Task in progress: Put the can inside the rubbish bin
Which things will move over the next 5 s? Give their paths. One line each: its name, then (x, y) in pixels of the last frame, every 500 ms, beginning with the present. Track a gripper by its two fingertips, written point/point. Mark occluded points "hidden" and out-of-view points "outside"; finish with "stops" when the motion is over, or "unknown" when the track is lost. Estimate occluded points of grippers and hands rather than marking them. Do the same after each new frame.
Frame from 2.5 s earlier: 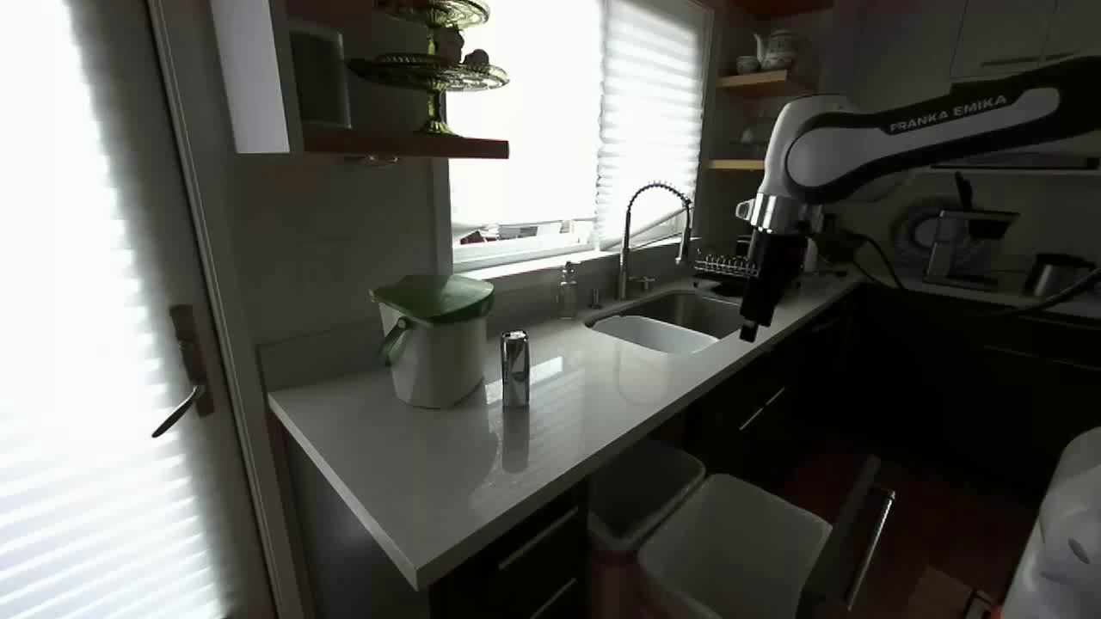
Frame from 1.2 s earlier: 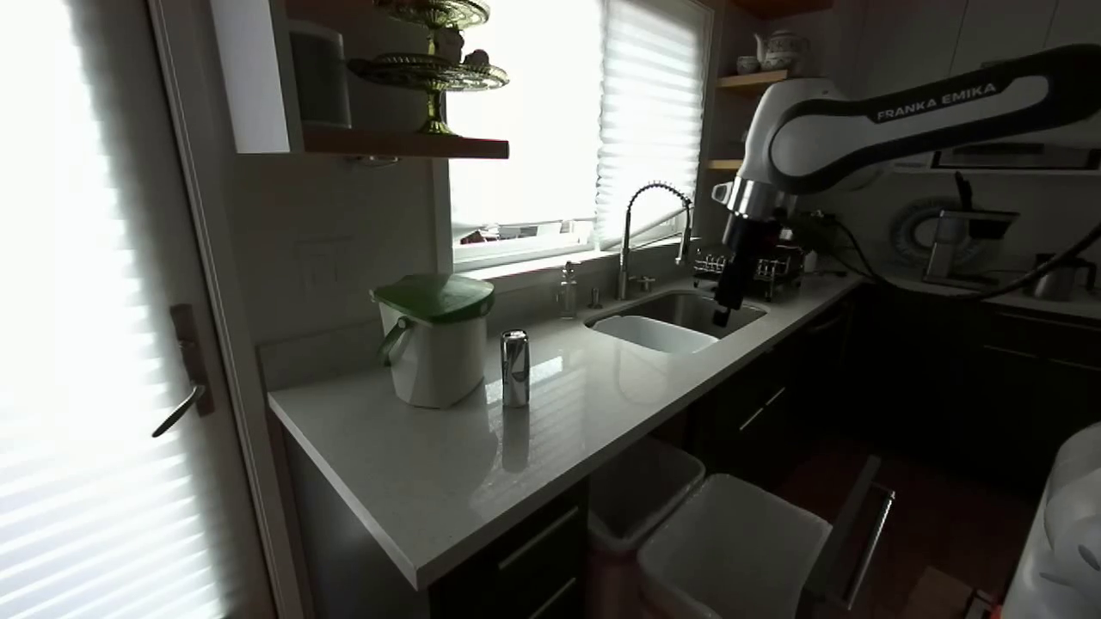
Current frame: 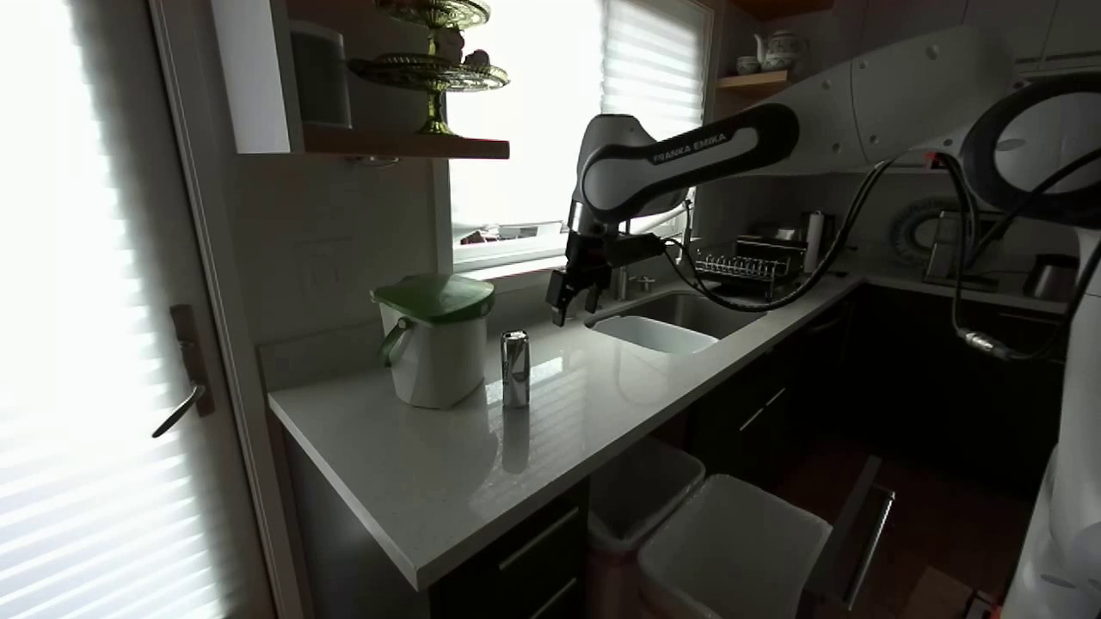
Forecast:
slim silver drink can: (516, 368) (516, 368) (516, 368) (516, 368) (516, 368) (516, 368) (515, 368) (513, 367) (518, 354) (535, 344) (538, 358)
gripper: (589, 311)/(561, 324) (582, 309)/(553, 321) (576, 309)/(546, 320) (558, 320)/(525, 330) (537, 335)/(502, 344) (534, 334)/(498, 343) (528, 340)/(500, 348) (523, 343)/(498, 350) (527, 329)/(504, 335) (541, 319)/(520, 328) (538, 327)/(520, 338)

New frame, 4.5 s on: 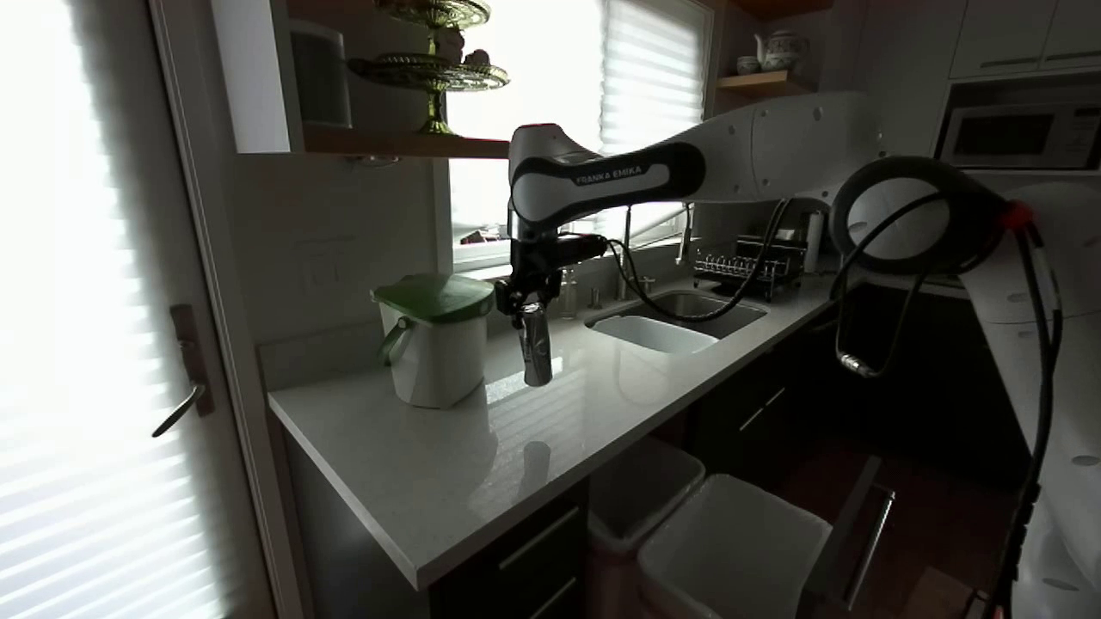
slim silver drink can: (535, 344) (538, 357) (546, 376) (561, 388) (576, 399) (615, 425) (663, 457) (678, 449) (681, 447) (685, 464) (691, 471)
gripper: (540, 319)/(519, 328) (539, 325)/(520, 336) (563, 362)/(545, 373) (584, 371)/(566, 383) (584, 372)/(566, 384) (606, 387)/(586, 397) (673, 427)/(647, 435) (696, 407)/(668, 413) (690, 420)/(666, 429) (690, 444)/(671, 456) (698, 447)/(680, 461)

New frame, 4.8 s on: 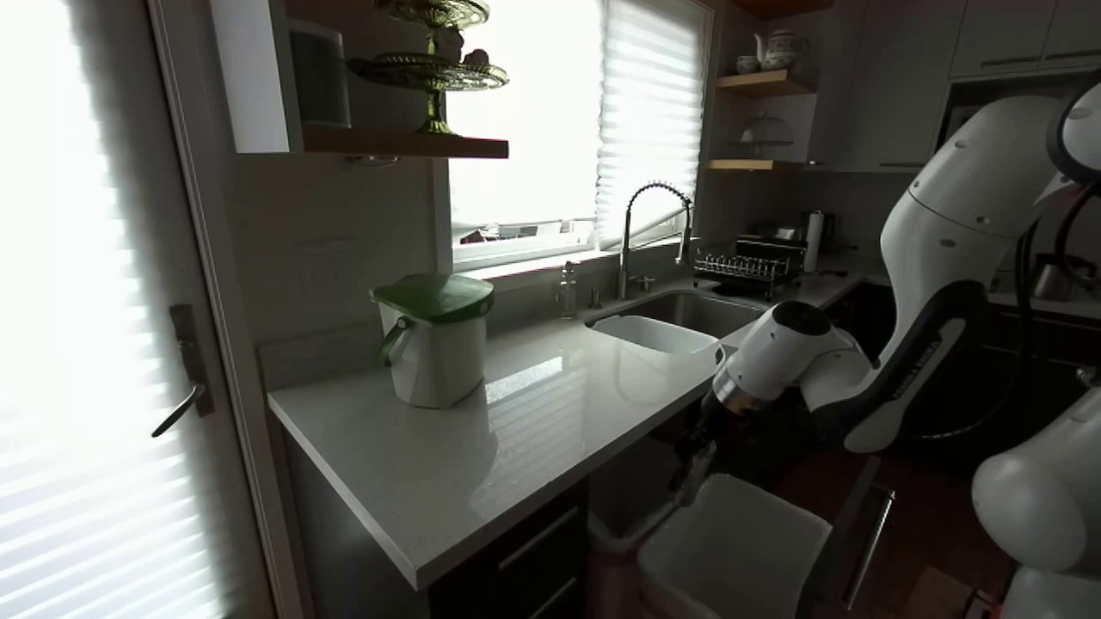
slim silver drink can: (693, 473) (686, 469) (680, 464) (669, 472) (666, 472) (662, 484) (652, 496) (643, 499) hidden hidden hidden
gripper: (699, 447)/(681, 461) (695, 441)/(677, 455) (683, 438)/(668, 452) (677, 446)/(665, 461) (677, 442)/(666, 455) (680, 455)/(669, 467) (667, 478)/(655, 490) (664, 475)/(651, 487) (666, 465)/(647, 485) (681, 477)/(665, 498) (720, 493)/(703, 513)

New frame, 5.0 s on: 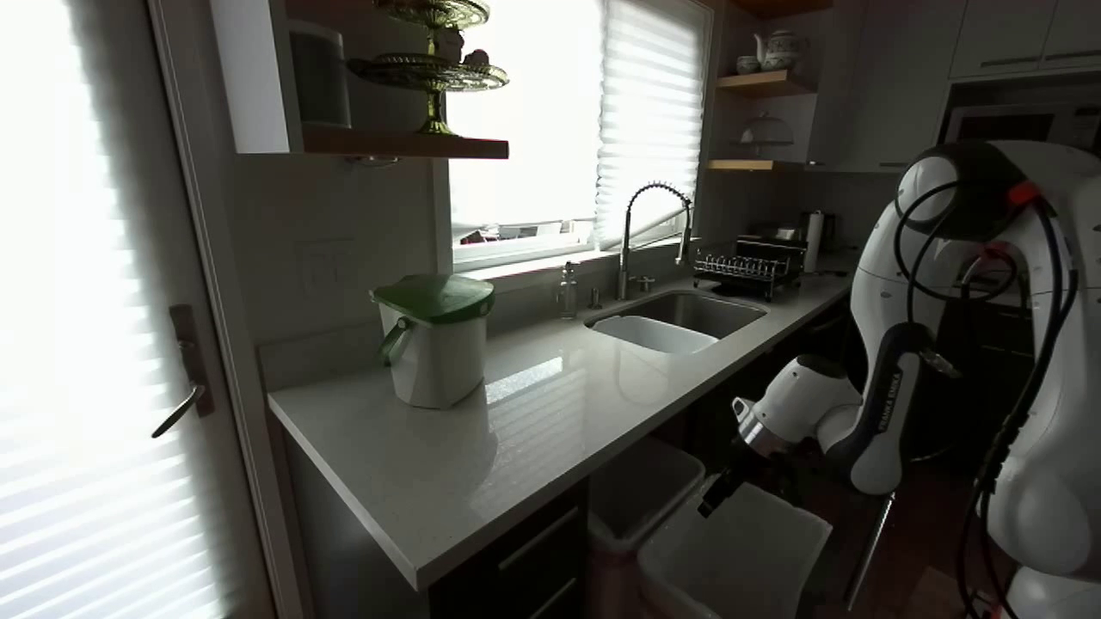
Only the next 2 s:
gripper: (720, 493)/(703, 513) (755, 514)/(732, 533) (770, 516)/(743, 535) (758, 476)/(730, 494) (735, 412)/(709, 425)

